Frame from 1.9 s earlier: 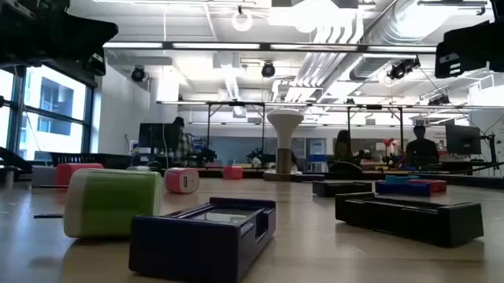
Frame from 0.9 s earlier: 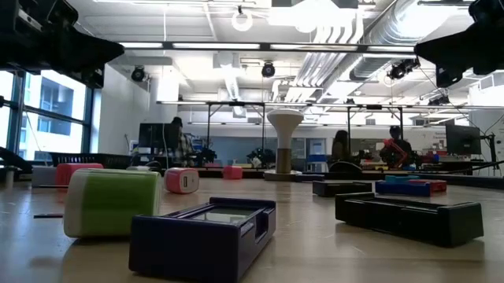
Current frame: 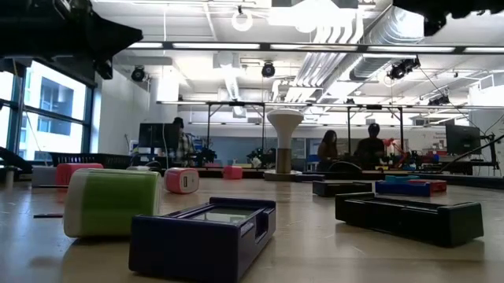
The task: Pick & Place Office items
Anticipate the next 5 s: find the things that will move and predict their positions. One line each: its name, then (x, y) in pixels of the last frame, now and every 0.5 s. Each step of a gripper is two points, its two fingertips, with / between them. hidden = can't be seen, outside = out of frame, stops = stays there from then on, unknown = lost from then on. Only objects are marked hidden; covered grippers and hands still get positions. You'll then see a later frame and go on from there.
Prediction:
robot's left gripper: (145, 37)/(145, 37) (158, 45)/(158, 45) (160, 49)/(160, 49) (160, 50)/(160, 50) (160, 50)/(160, 50) (160, 52)/(160, 52) (160, 52)/(160, 52) (160, 57)/(160, 57) (160, 57)/(160, 57) (159, 62)/(159, 62) (159, 64)/(159, 64)
robot's right gripper: outside (350, 55)/(351, 56) (361, 86)/(369, 86) (377, 117)/(388, 117) (378, 139)/(389, 136) (385, 142)/(395, 141) (374, 135)/(384, 134) (387, 143)/(395, 141) (378, 143)/(384, 141) (394, 150)/(393, 147) (406, 155)/(398, 152)

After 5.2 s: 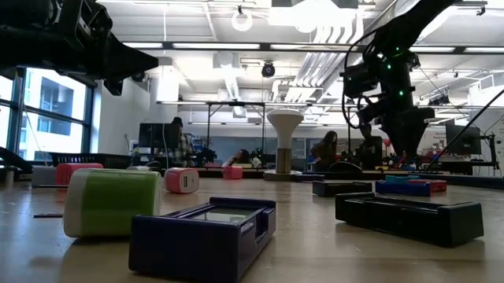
teal rectangular case: (402, 180) (402, 180) (402, 180) (402, 180) (404, 180) (405, 180) (404, 173) (384, 152) (339, 125) (299, 70) (268, 6)
robot's left gripper: (159, 64)/(159, 64) (157, 63)/(157, 63) (157, 64)/(157, 63) (156, 70)/(156, 70) (156, 72)/(156, 72) (155, 74)/(155, 74) (155, 74)/(155, 74) (155, 74)/(155, 74) (159, 59)/(158, 58) (178, 55)/(170, 48) (209, 53)/(205, 45)
robot's right gripper: (410, 161)/(401, 158) (410, 173)/(402, 168) (407, 178)/(399, 172) (408, 184)/(400, 178) (407, 186)/(399, 181) (404, 184)/(400, 180) (406, 174)/(401, 170) (395, 152)/(391, 147) (330, 124)/(328, 122) (291, 69)/(287, 71) outside

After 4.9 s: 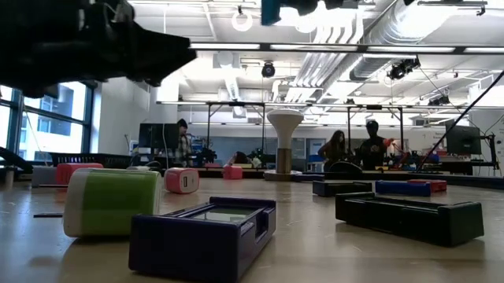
teal rectangular case: (271, 4) (257, 15) (260, 22) (252, 24) (244, 25) (239, 29) (239, 34) (240, 34) (240, 36) (241, 41) (243, 47)
robot's left gripper: (199, 55)/(193, 44) (227, 56)/(225, 48) (228, 65)/(227, 53) (229, 78)/(226, 63) (229, 78)/(225, 61) (233, 72)/(230, 55) (241, 56)/(241, 41) (250, 62)/(253, 49) (253, 60)/(257, 48) (254, 58)/(256, 52) (255, 62)/(256, 53)
robot's right gripper: outside (256, 2)/(251, 8) (258, 10)/(253, 16) (244, 6)/(241, 13) (239, 15)/(238, 22) (236, 22)/(236, 27) (236, 27)/(237, 31) (235, 26)/(237, 30) (236, 29)/(237, 33) (238, 34)/(239, 38) (239, 35)/(244, 39)

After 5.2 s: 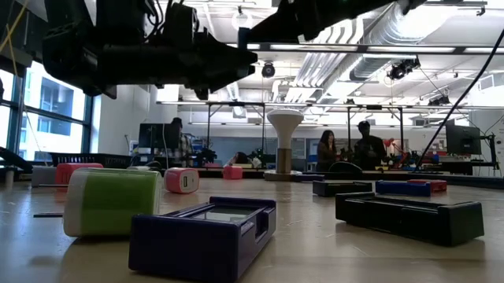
teal rectangular case: (243, 50) (242, 63) (229, 67) (208, 72) (157, 103) (118, 125) (99, 135) (89, 150) (90, 154) hidden hidden
robot's left gripper: (255, 69)/(256, 60) (254, 85)/(255, 76) (237, 85)/(240, 76) (214, 88)/(220, 81) (139, 115)/(149, 112) (120, 134)/(131, 131) (89, 138)/(102, 136) (78, 156)/(94, 156) (79, 156)/(95, 156) (78, 160)/(94, 160) (79, 167)/(95, 168)
robot's right gripper: (246, 39)/(253, 36) (303, 71)/(310, 53) (342, 102)/(348, 102) (343, 104)/(345, 111) stops

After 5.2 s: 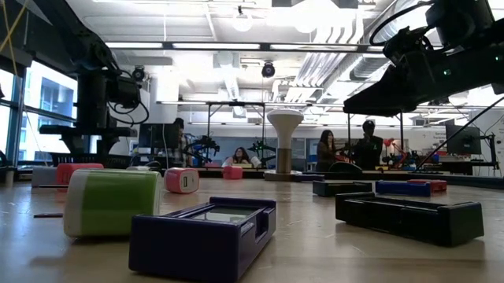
robot's left gripper: (81, 168)/(96, 168) (80, 167)/(98, 168) (84, 164)/(105, 165) (106, 135)/(125, 129) (131, 119)/(146, 109) (131, 121)/(144, 111) (126, 122)/(139, 112) (115, 152)/(134, 150) (122, 171)/(141, 169) (122, 182)/(138, 182) (124, 182)/(133, 183)
robot's right gripper: (343, 105)/(342, 111) (343, 105)/(342, 111) (343, 105)/(342, 111) (343, 105)/(342, 111) (342, 101)/(342, 108) (348, 94)/(341, 104) stops

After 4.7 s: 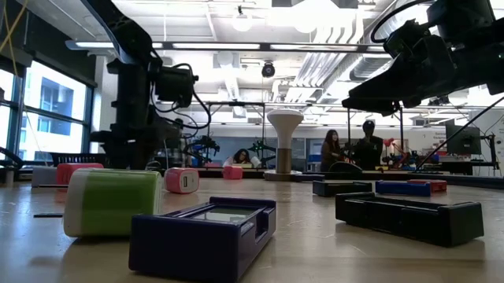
white and black USB charger: (136, 173) (135, 173) (198, 106) (261, 39) (274, 44) (274, 46) (272, 48) (283, 54) (302, 60) hidden hidden
robot's left gripper: (123, 182)/(134, 183) (127, 180)/(135, 181) (205, 107)/(210, 103) (267, 56)/(269, 46) (280, 60)/(283, 51) (280, 60)/(282, 53) (279, 63)/(281, 56) (278, 68)/(280, 59) (275, 76)/(277, 68) (271, 86)/(273, 73) (268, 92)/(271, 78)
robot's right gripper: (347, 95)/(341, 104) (347, 95)/(341, 104) (344, 76)/(338, 89) (333, 43)/(328, 58) (284, 38)/(285, 50) (264, 32)/(264, 43) (262, 36)/(262, 42) (266, 44)/(267, 49) (311, 45)/(311, 51) (350, 45)/(348, 53) (492, 60)/(487, 73)

